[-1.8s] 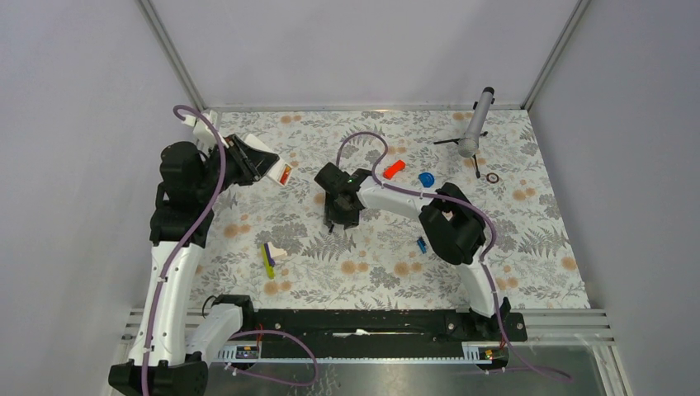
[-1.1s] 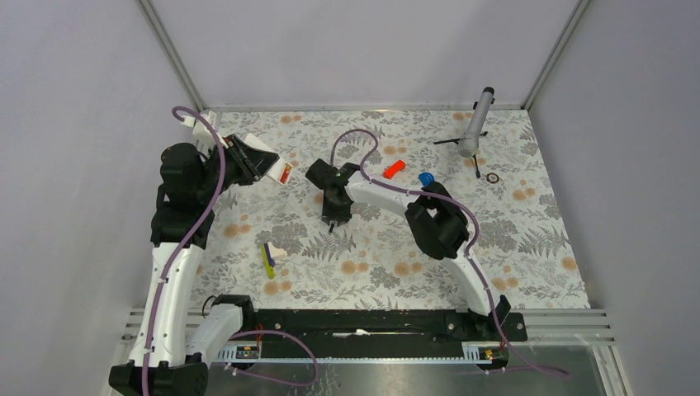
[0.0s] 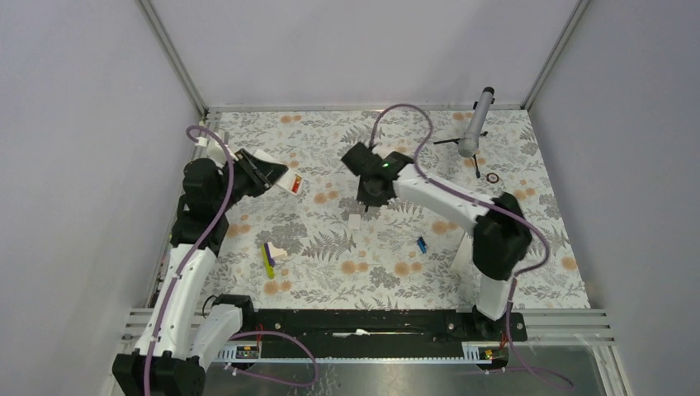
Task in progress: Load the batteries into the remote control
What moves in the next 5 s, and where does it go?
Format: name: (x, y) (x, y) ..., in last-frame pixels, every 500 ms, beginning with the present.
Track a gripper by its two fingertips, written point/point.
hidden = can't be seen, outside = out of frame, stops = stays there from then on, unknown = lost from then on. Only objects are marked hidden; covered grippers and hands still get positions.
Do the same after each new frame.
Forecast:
white remote control: (279, 172) (299, 168) (319, 165) (327, 163) (326, 162) (324, 160) stops
small dark battery: (366, 208) (359, 193) (352, 179) (348, 172) (347, 171) (346, 167) stops
robot's left gripper: (283, 168)/(286, 166) (327, 168)/(329, 165) (333, 157)/(335, 155) (333, 159)/(334, 156) (332, 157)/(333, 154) (329, 154)/(329, 151) (325, 146)/(325, 144) stops
robot's right gripper: (367, 203)/(369, 203) (366, 164)/(367, 165) (353, 158)/(354, 159) (347, 162)/(348, 163) (344, 163)/(351, 165) (338, 153)/(362, 166) (339, 147)/(355, 169) (338, 139)/(346, 160) (338, 142)/(343, 157) (342, 147)/(347, 159) (341, 147)/(350, 155)

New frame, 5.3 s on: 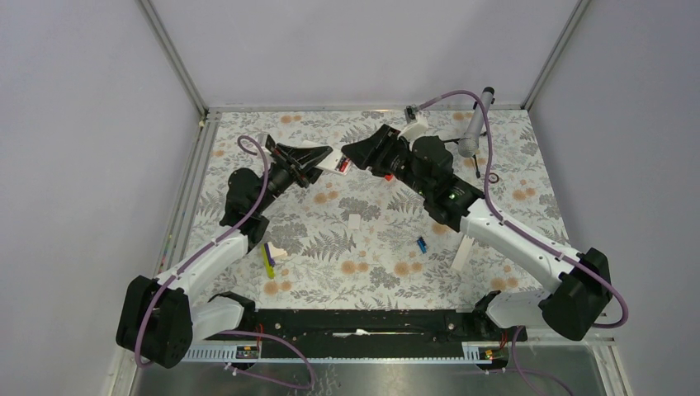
white remote control: (325, 158) (323, 158) (320, 155) (311, 157) (295, 161) (280, 165) (267, 175) (259, 173) stops
small dark battery: (345, 166) (344, 168) (340, 169) (330, 171) (315, 174) (299, 176) (286, 183) (276, 181) stops
robot's left gripper: (331, 149)/(329, 145) (332, 158)/(330, 153) (325, 146)/(325, 144) (328, 151)/(328, 150) (327, 150)/(327, 149) (293, 150)/(295, 147) (270, 171)/(272, 168) (260, 171)/(262, 167) stops
robot's right gripper: (344, 150)/(355, 153) (345, 155)/(368, 148) (341, 164)/(362, 160) (336, 175)/(350, 171) (332, 172)/(340, 171) (345, 184)/(364, 174) (357, 226)/(370, 204) (356, 238)/(361, 213) (353, 233)/(356, 209) (356, 230)/(358, 213) (361, 234)/(364, 218)

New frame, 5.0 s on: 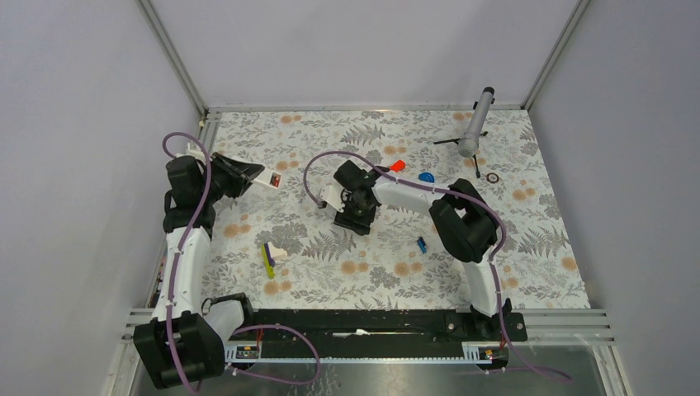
white remote control: (258, 173) (260, 179) (261, 179) (269, 181) (308, 189) (338, 183) (343, 181) (343, 186) stops
small dark battery: (276, 180) (278, 186) (278, 186) (286, 190) (323, 201) (352, 197) (355, 197) (352, 203) hidden hidden hidden
robot's left gripper: (259, 170)/(261, 166) (261, 176)/(263, 172) (261, 176)/(263, 172) (266, 179)/(267, 176) (316, 188)/(318, 186) (343, 180)/(346, 179) (348, 179)/(350, 178) (350, 187)/(352, 186) stops
robot's right gripper: (361, 234)/(365, 218) (358, 231)/(363, 215) (359, 230)/(363, 216) (359, 228)/(364, 215) (365, 208)/(375, 195) (367, 218)/(377, 205) (358, 215)/(370, 202) (356, 213)/(368, 201) (353, 212)/(365, 200) (351, 217)/(363, 204) (352, 218)/(363, 206)

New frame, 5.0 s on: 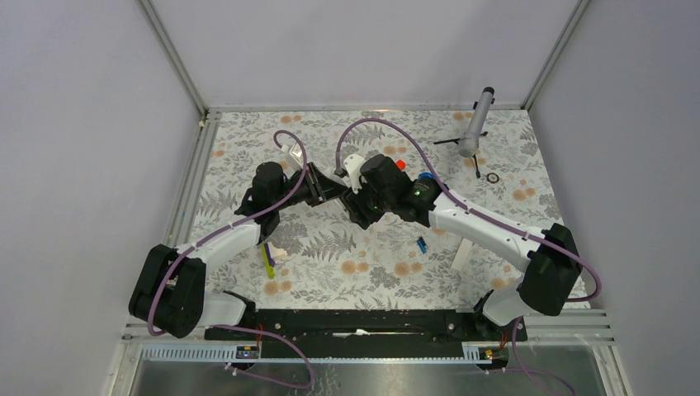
white remote control: (340, 190) (340, 190) (338, 190) (337, 190) (335, 189) (333, 189) (331, 189) (330, 187) (330, 183) (327, 177) (322, 169)
white battery cover: hidden hidden hidden hidden hidden hidden hidden (341, 203) (340, 197) (339, 188) (336, 178)
robot's left gripper: (346, 190)/(348, 189) (346, 190)/(348, 189) (345, 191)/(347, 190) (344, 191)/(347, 190) (343, 190)/(345, 189) (343, 189)/(345, 187) (344, 189)/(345, 187) (344, 186)/(345, 184) (336, 181)/(336, 178) (332, 173)/(332, 170) (327, 164)/(327, 161)
robot's right gripper: (352, 218)/(363, 206) (351, 218)/(363, 205) (350, 216)/(361, 204) (349, 217)/(360, 204) (346, 215)/(358, 203) (344, 214)/(357, 200) (340, 214)/(355, 200) (330, 212)/(348, 193) (328, 207)/(351, 187) (352, 165)/(378, 166) (336, 170)/(350, 178)

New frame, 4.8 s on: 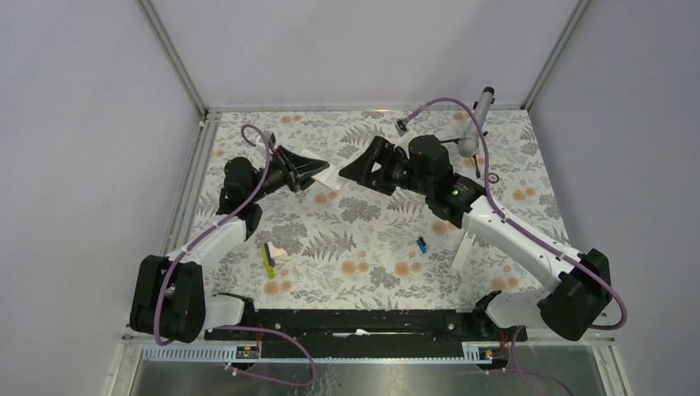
white remote control: (323, 171) (322, 165) (320, 161) (318, 156) (315, 153) (311, 151) (329, 164) (330, 173) (330, 179) stops
white battery cover: (336, 180) (338, 174) (337, 169) (334, 164) (331, 162) (327, 160) (342, 181) (339, 192) (338, 198) stops
robot's left gripper: (328, 166)/(328, 162) (326, 160)/(325, 156) (325, 155)/(323, 151) (325, 150)/(324, 147) (325, 146)/(324, 143) (321, 145)/(320, 142) (340, 160)/(340, 158) (342, 170)/(343, 169) (341, 175)/(342, 175) stops
robot's right gripper: (340, 172)/(358, 179) (334, 174)/(344, 181) (330, 170)/(335, 174) (329, 166)/(332, 170) (326, 166)/(328, 169) (323, 163)/(325, 166) (331, 166)/(344, 169) (344, 188)/(357, 174) (342, 194)/(348, 179) (339, 192)/(342, 182) (338, 198)/(339, 187)

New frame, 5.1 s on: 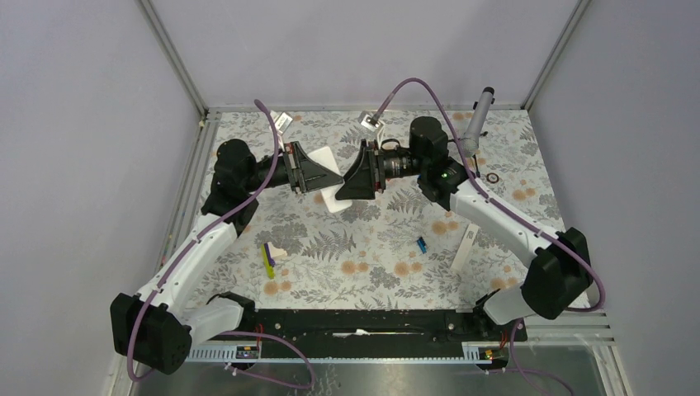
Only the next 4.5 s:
white remote control: (329, 179) (329, 177) (335, 167) hidden hidden (365, 180) hidden (365, 180) stops
robot's left gripper: (342, 177)/(343, 178) (340, 171)/(342, 174) (285, 168)/(307, 160) (261, 179)/(288, 169) (258, 183)/(287, 173) (255, 183)/(284, 173) (251, 182)/(281, 171) (254, 178)/(283, 168) stops
robot's right gripper: (335, 196)/(335, 188) (332, 195)/(332, 194) (342, 179)/(345, 178) (376, 183)/(380, 182) (375, 183)/(379, 181) (362, 192)/(378, 185) (378, 208)/(403, 198) (426, 220)/(453, 224) (452, 246)/(474, 262) (458, 256)/(466, 262)

